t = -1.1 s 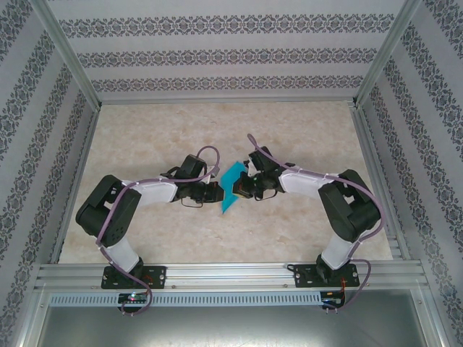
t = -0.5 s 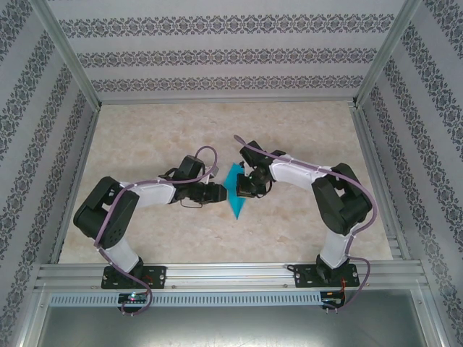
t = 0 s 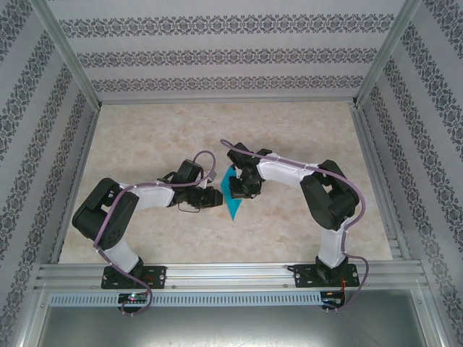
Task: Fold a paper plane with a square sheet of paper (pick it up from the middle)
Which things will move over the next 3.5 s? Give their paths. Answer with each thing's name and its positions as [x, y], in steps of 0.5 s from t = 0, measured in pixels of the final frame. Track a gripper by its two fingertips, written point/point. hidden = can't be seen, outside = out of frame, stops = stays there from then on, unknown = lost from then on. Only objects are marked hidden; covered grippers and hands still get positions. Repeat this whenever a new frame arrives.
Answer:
robot's left gripper: [219, 203]/[223, 202] [221, 205]/[223, 205] [214, 207]/[217, 207] [204, 214]/[206, 214] [202, 216]/[204, 216] [194, 194]/[206, 194] [149, 171]/[175, 170] [138, 162]/[164, 162]
robot's right gripper: [236, 198]/[237, 198] [228, 197]/[232, 197] [227, 197]/[229, 197] [229, 196]/[230, 195] [226, 196]/[230, 195] [226, 184]/[237, 182] [263, 165]/[285, 163] [297, 163]/[322, 165]

